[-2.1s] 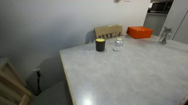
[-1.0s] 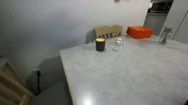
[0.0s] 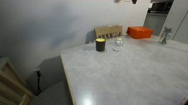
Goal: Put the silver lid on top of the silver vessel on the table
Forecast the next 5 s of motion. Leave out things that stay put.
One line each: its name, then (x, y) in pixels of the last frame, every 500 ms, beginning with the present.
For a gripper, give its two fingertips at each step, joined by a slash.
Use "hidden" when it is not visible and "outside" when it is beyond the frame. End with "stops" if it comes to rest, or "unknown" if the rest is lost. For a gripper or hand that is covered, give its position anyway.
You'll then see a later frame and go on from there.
gripper: (134, 3)/(134, 2) (131, 6)/(130, 5) (125, 20)/(121, 20) (123, 36)/(118, 38) (124, 38)/(118, 40) (125, 46)/(118, 49) (126, 48)/(118, 50) (122, 46)/(114, 48) (120, 47)/(113, 50) (121, 48)/(113, 51) (121, 49)/(112, 50)

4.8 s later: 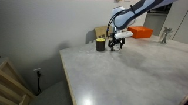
silver lid: (117, 49) (117, 49) (117, 49) (120, 43) (123, 37) (125, 33) (122, 36) (119, 39) stops
gripper: (121, 49)/(112, 51) (121, 49)/(113, 50) (120, 49)/(114, 49) (121, 41)/(115, 42) (127, 32)/(121, 33) (127, 31)/(122, 32) (124, 31)/(120, 32) (122, 37)/(117, 38) (124, 39)/(120, 40) (124, 38)/(120, 39) (124, 36)/(119, 37)

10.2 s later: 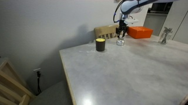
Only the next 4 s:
silver lid: (121, 38) (120, 39) (120, 39) (120, 39) (120, 39) (119, 40) (119, 41) stops
gripper: (123, 37)/(119, 38) (122, 38)/(118, 39) (123, 38)/(118, 39) (123, 38)/(119, 39) (123, 38)/(118, 39) (122, 39)/(117, 40) (121, 40)/(117, 41) (120, 36)/(114, 38) (122, 27)/(115, 28)

